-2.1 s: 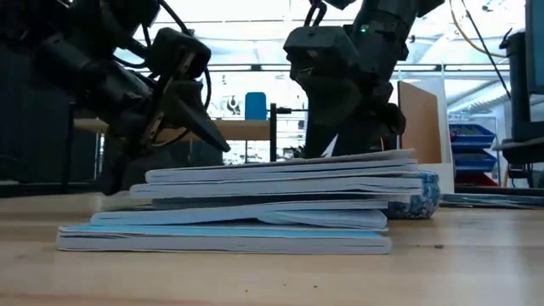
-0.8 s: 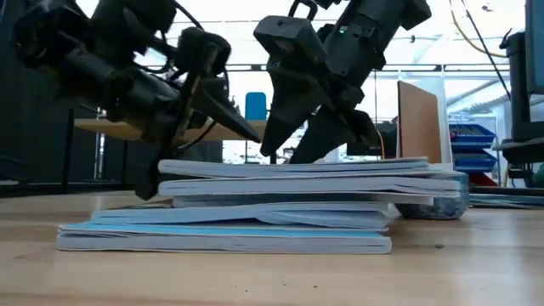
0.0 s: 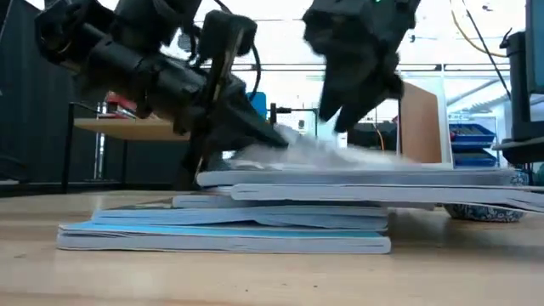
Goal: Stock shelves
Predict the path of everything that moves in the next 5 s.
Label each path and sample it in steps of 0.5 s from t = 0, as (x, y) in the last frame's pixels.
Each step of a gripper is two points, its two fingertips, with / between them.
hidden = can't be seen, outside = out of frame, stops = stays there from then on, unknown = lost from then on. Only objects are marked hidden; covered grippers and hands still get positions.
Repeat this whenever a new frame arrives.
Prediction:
Acadia notebook: (348, 163) (382, 83) (390, 63) (396, 58) (400, 75) (404, 92) (407, 99) (408, 99) (426, 129) (440, 150) (443, 151)
thick notebook with tan cover: (400, 194) (395, 183) stops
left gripper: (287, 145)/(280, 152) (332, 34)/(326, 39) (356, 23)/(351, 28) (373, 25)/(370, 28) (380, 43)/(380, 46) (386, 62)/(389, 64) (390, 70)/(394, 71) (391, 70)/(394, 71) (381, 74)/(404, 70) (376, 71)/(415, 65) (375, 54)/(417, 49)
right gripper: (324, 121)/(338, 132) (371, 9)/(387, 23) outside outside outside outside outside outside outside outside outside

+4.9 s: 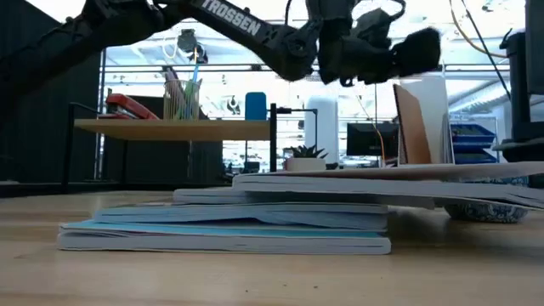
Acadia notebook: (443, 151) (443, 151) (442, 151) (442, 151) (442, 151) (442, 151) (441, 151) (435, 152) (428, 153) stops
left gripper: (378, 64)/(422, 58) (361, 17)/(400, 15) (311, 8)/(303, 14) (269, 22)/(263, 29) (266, 28)/(262, 36) stops
right gripper: outside outside (416, 48)/(428, 54) (427, 83)/(431, 84) (435, 98)/(439, 98) (434, 105)/(438, 105) (439, 117)/(443, 117) (427, 117)/(431, 117) (415, 118)/(419, 118) stops

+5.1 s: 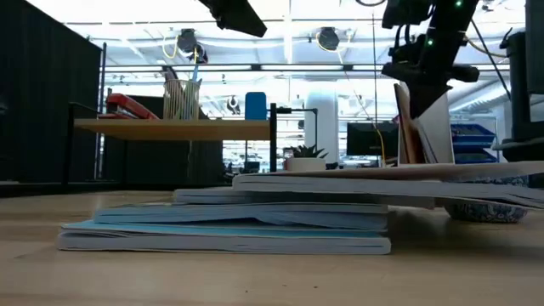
Acadia notebook: (426, 153) (422, 154) (436, 153) (449, 152) (455, 152) (455, 152) (455, 152) (455, 152) (454, 152) (454, 151) (450, 136)
brown notebook with red cover art: (409, 135) (410, 134) (421, 134) (432, 134) (437, 134) stops
white magazine holder: (426, 138) (429, 138) (436, 137) (442, 137) stops
right gripper: (411, 118)/(415, 118) (421, 125)/(424, 125) (447, 138)/(451, 138) (474, 150)/(479, 152) (469, 136)/(474, 138) (443, 104)/(448, 105) (440, 100)/(450, 101) (442, 103)/(460, 104) (442, 116)/(458, 116) (443, 123)/(455, 123) (443, 104)/(448, 104)

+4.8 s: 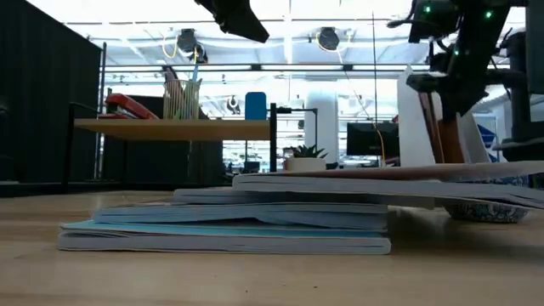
Acadia notebook: (455, 150) (444, 116) (443, 115) (430, 82) (418, 49) (390, 27) (352, 12) (321, 0) (318, 0) (315, 0) (310, 0)
brown notebook with red cover art: (437, 134) (438, 133) (438, 133) (435, 132) (433, 130) (436, 130) (444, 131) (450, 133) stops
left gripper: (269, 36)/(264, 43) (269, 36)/(264, 43) (269, 36)/(264, 43) (270, 34)/(265, 41) (272, 31)/(267, 38) (279, 31)/(274, 38) (290, 32)/(284, 40) (300, 30)/(292, 39) (302, 17)/(294, 27) (305, 5)/(295, 14) (302, 1)/(296, 7)
right gripper: (445, 122)/(450, 122) (439, 77)/(444, 76) (436, 76)/(440, 76) (428, 45)/(432, 44) (420, 13)/(424, 13) outside outside outside outside outside outside

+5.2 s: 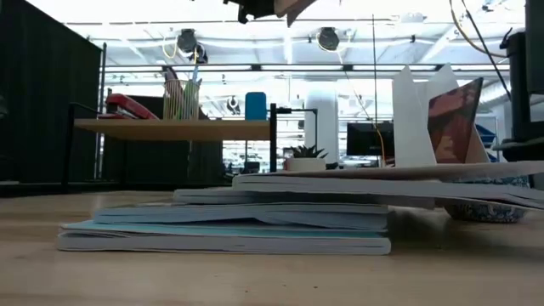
Acadia notebook: (309, 0) (328, 0) (345, 1) (410, 6) (419, 11) (415, 10) (424, 26) (429, 70) (436, 106) (433, 115) (424, 115)
left gripper: (301, 0)/(296, 5) (309, 0)/(304, 4) (303, 5)/(297, 11) (293, 24)/(284, 32) stops
right gripper: outside outside outside (406, 5)/(410, 4) (415, 14)/(418, 11) (409, 14)/(413, 11) (416, 34)/(420, 31) (417, 81)/(422, 79) (424, 114)/(428, 112) (422, 120)/(426, 118) (414, 118)/(418, 117)

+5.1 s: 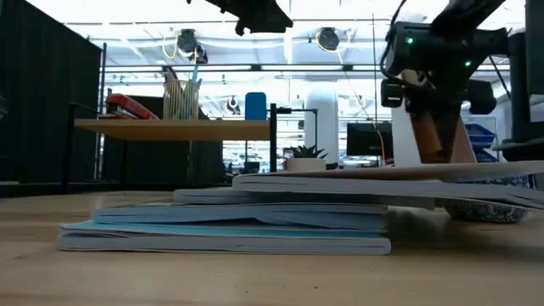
Acadia notebook: (422, 115) (420, 127) (421, 131) (422, 133) (422, 133) (423, 133) (423, 134) stops
right gripper: (412, 118)/(416, 116) (411, 127)/(417, 126) (409, 133)/(427, 135) (408, 136)/(440, 141) (413, 122)/(439, 126) (414, 118)/(439, 122) (413, 119)/(440, 123) (412, 121)/(438, 124) (415, 121)/(427, 122) (408, 128)/(415, 128) (409, 133)/(415, 133)

